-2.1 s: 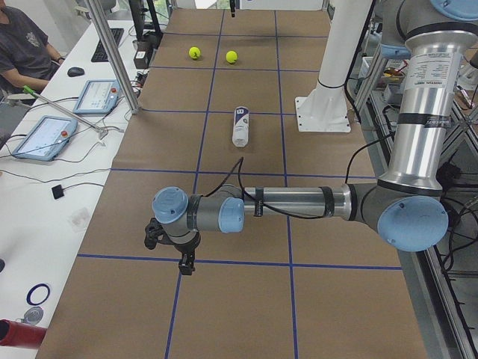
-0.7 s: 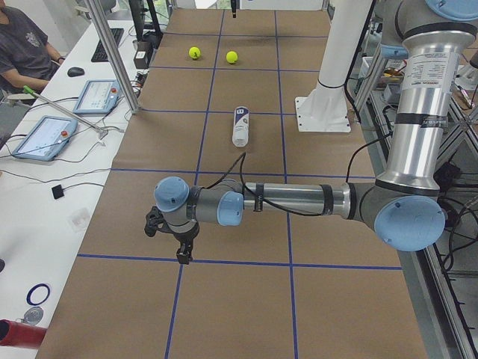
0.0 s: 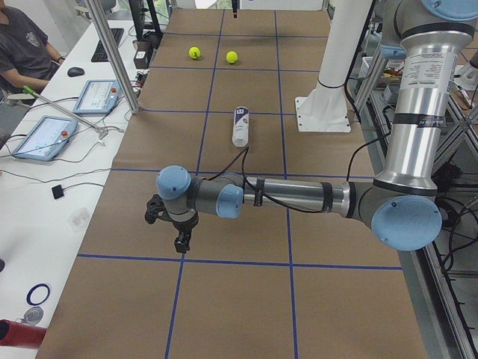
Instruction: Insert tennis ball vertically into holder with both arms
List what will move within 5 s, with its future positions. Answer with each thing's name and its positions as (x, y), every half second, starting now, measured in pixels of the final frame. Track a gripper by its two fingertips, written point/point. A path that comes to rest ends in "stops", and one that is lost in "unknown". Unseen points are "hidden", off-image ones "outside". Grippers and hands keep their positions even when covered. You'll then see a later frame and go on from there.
robot's left gripper: (187, 249)/(195, 224) (182, 226)/(194, 205) (177, 197)/(193, 181) (184, 157)/(202, 147) (200, 124)/(218, 118) (212, 105)/(230, 102) (221, 103)/(238, 104) (229, 105)/(246, 106) (233, 107)/(250, 107) (233, 110)/(250, 111) (234, 112)/(250, 113)

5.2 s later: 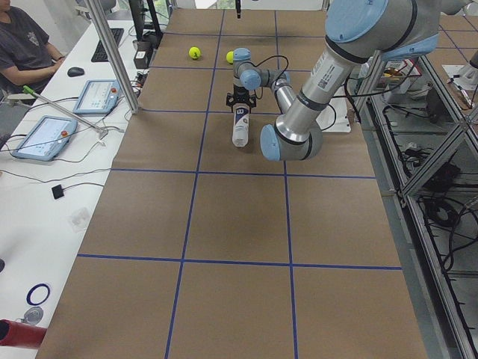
clear tennis ball can: (240, 126) (240, 126) (240, 126) (240, 126) (238, 121) (235, 115) (230, 103) (223, 88) stops
robot's left gripper: (234, 113)/(250, 114) (233, 114)/(249, 115) (233, 115)/(250, 116) (234, 116)/(250, 117) (235, 116)/(249, 117) (228, 101)/(242, 103) (217, 75)/(231, 76) (213, 64)/(227, 64) (211, 66)/(226, 65) (213, 66)/(227, 64) (217, 68)/(231, 65)
robot's right gripper: (240, 19)/(240, 14) (240, 19)/(240, 14) (240, 19)/(240, 14) (240, 19)/(240, 14) (240, 19)/(239, 13) (240, 19)/(239, 13) (237, 18)/(235, 13) (233, 18)/(232, 13) (231, 18)/(229, 12) (230, 18)/(228, 14) (229, 30)/(229, 26)

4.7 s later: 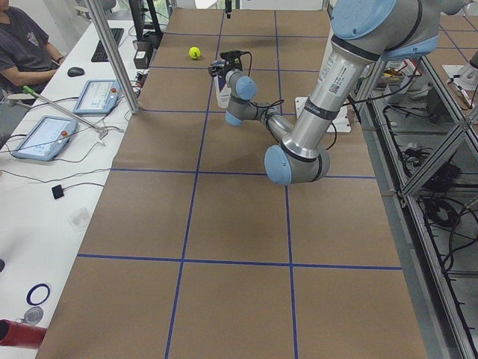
clear tennis ball can: (223, 86) (226, 86) (230, 87) (231, 88) (231, 89) (232, 91) (234, 91) (236, 91) (238, 93) stops
yellow tennis ball: hidden hidden (232, 57) (231, 57) (230, 58) (229, 57) (222, 51) (221, 51) (226, 55) (231, 59) (233, 63)
robot's left gripper: (213, 66)/(228, 64) (218, 68)/(232, 65) (221, 71)/(235, 68) (222, 74)/(236, 71) (223, 74)/(236, 71) (223, 75)/(237, 71) (226, 76)/(239, 72) (227, 76)/(240, 72) (229, 78)/(242, 74) stops
robot's right gripper: (230, 21)/(229, 16) (228, 34)/(229, 30) (227, 46)/(228, 41) (230, 60)/(232, 54) (233, 64)/(235, 58) (230, 64)/(232, 59) (220, 56)/(223, 52) (220, 57)/(225, 54) (224, 60)/(230, 58) (230, 66)/(235, 64) (233, 70)/(238, 68)

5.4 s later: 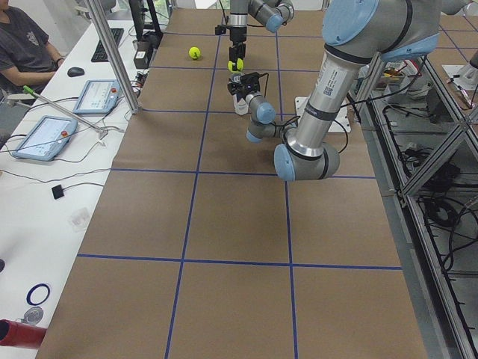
yellow tennis ball: (235, 65) (238, 67) (240, 69) (240, 69) (240, 77) (240, 89) (240, 102) (240, 108) stops
robot's right gripper: (236, 73)/(241, 70) (238, 75)/(243, 72) (240, 76)/(244, 73) (240, 76)/(245, 73) (239, 75)/(245, 72) (239, 74)/(246, 70) (232, 65)/(239, 61) (206, 50)/(212, 45) (188, 47)/(193, 40) (186, 52)/(190, 44) (191, 55)/(195, 46)

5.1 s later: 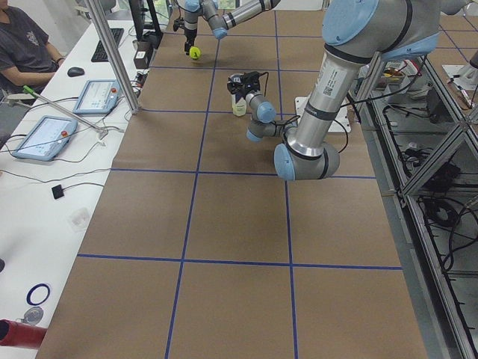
yellow tennis ball: (194, 53) (194, 53) (194, 53) (195, 53) (203, 49) (216, 42) (228, 42) (238, 54) (241, 61) (240, 66) (240, 84)
robot's right gripper: (191, 55)/(195, 46) (192, 57)/(196, 48) (193, 58)/(196, 49) (194, 58)/(196, 51) (192, 54)/(195, 48) (204, 42)/(209, 38) (226, 48)/(232, 45) (237, 64)/(243, 60) (237, 70)/(243, 66) stops

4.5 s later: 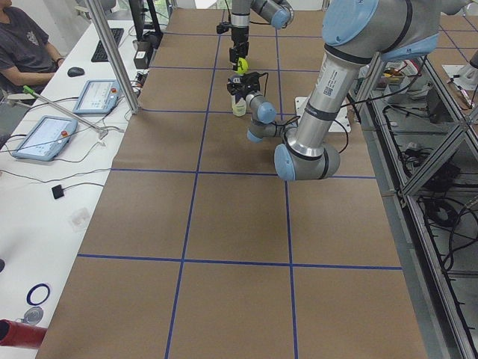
yellow tennis ball: (240, 66) (240, 85) (239, 98) stops
robot's left gripper: (230, 80)/(244, 75) (230, 80)/(244, 75) (230, 80)/(244, 75) (231, 76)/(246, 71) (230, 84)/(247, 78) (196, 110)/(211, 99) (167, 138)/(179, 124) (160, 165)/(169, 147) (159, 201)/(171, 182) (172, 224)/(180, 201) (182, 230)/(181, 205)
robot's right gripper: (236, 72)/(242, 68) (235, 71)/(243, 66) (235, 72)/(244, 66) (232, 69)/(241, 64) (226, 61)/(234, 55) (219, 47)/(224, 39) (216, 36)/(220, 28) (220, 30)/(222, 23) (222, 18)/(223, 12) (224, 15)/(224, 8) (225, 12)/(225, 6)

